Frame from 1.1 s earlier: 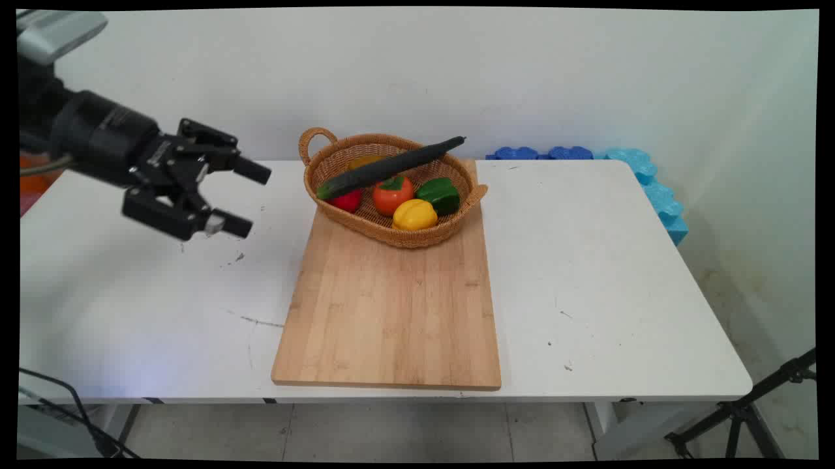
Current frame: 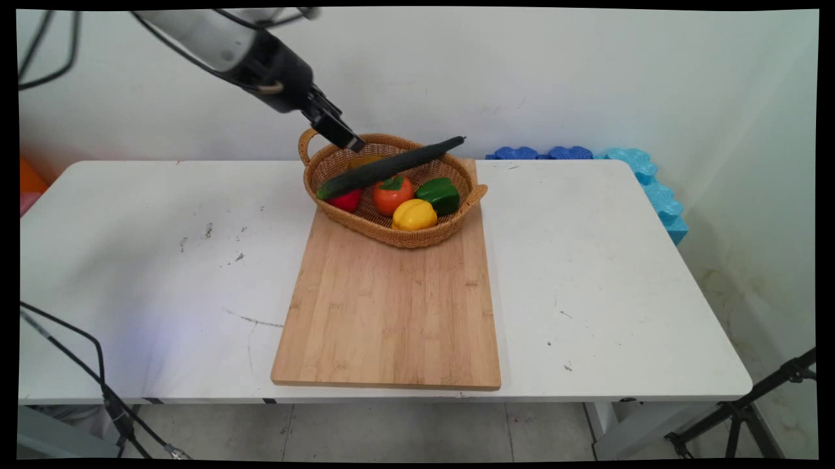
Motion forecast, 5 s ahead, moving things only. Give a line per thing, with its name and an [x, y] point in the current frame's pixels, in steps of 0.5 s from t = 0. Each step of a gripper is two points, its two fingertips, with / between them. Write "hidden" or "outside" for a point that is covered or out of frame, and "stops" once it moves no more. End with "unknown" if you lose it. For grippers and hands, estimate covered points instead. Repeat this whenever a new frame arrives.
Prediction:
long dark green cucumber: [389, 167] [389, 167] [389, 167] [390, 166] [392, 153] [397, 123] [376, 157] [347, 208] [344, 270] [354, 308] [364, 330]
black robot gripper: [357, 150]/[363, 143] [372, 163]/[371, 153] [386, 176]/[380, 163] [389, 176]/[383, 164] [389, 164]/[384, 153] [386, 136]/[380, 124] [357, 172]/[355, 158] [322, 224]/[323, 208] [317, 284]/[321, 266] [331, 322]/[333, 304] [343, 344]/[344, 326]

